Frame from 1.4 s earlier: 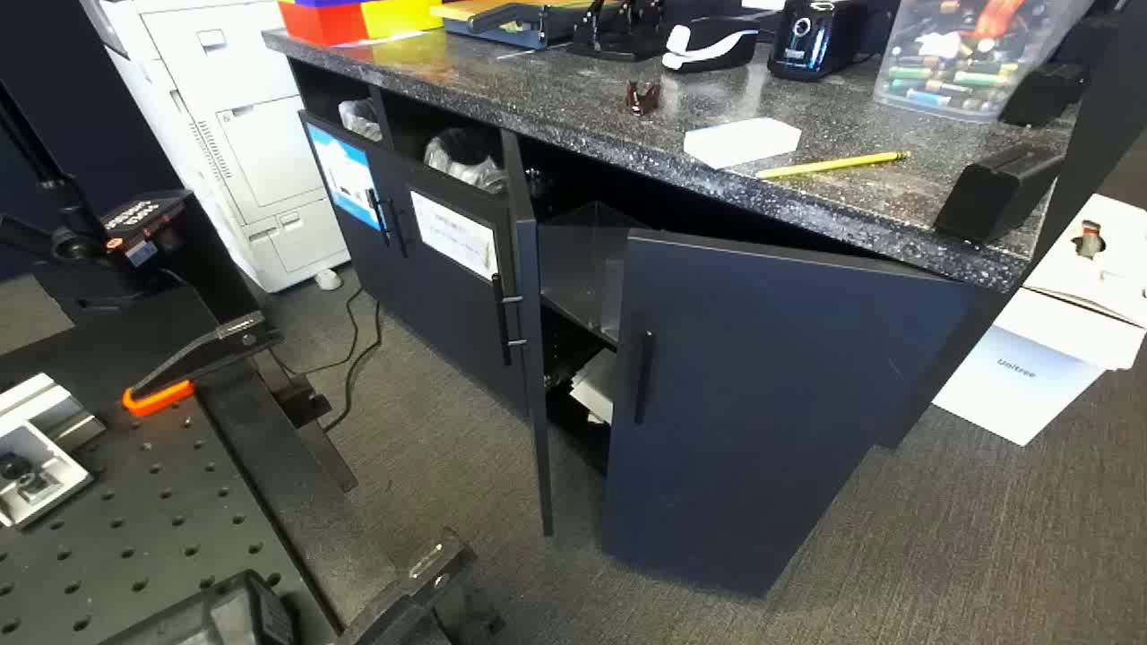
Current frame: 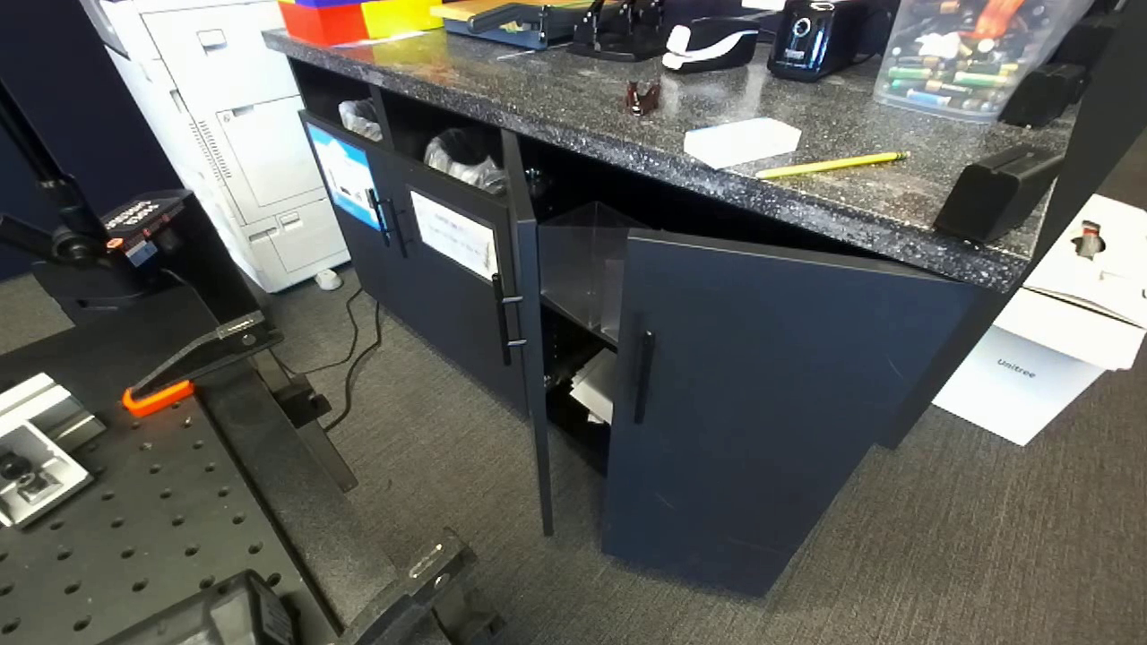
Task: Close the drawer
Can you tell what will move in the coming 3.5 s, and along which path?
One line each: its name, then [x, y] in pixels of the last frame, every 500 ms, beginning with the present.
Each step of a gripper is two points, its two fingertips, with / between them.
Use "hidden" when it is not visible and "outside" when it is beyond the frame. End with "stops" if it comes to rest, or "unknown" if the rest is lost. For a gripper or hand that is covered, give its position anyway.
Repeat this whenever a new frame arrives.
black cabinet door with handle: [756, 396] [756, 396] [756, 396] [756, 396] [756, 396] [759, 394] [769, 385] [780, 376]
black two-finger gripper: outside outside [482, 279]/[584, 322] [535, 300]/[630, 343] [624, 334]/[707, 377] [694, 359]/[767, 401] [687, 344]/[756, 382] [681, 330]/[746, 364]

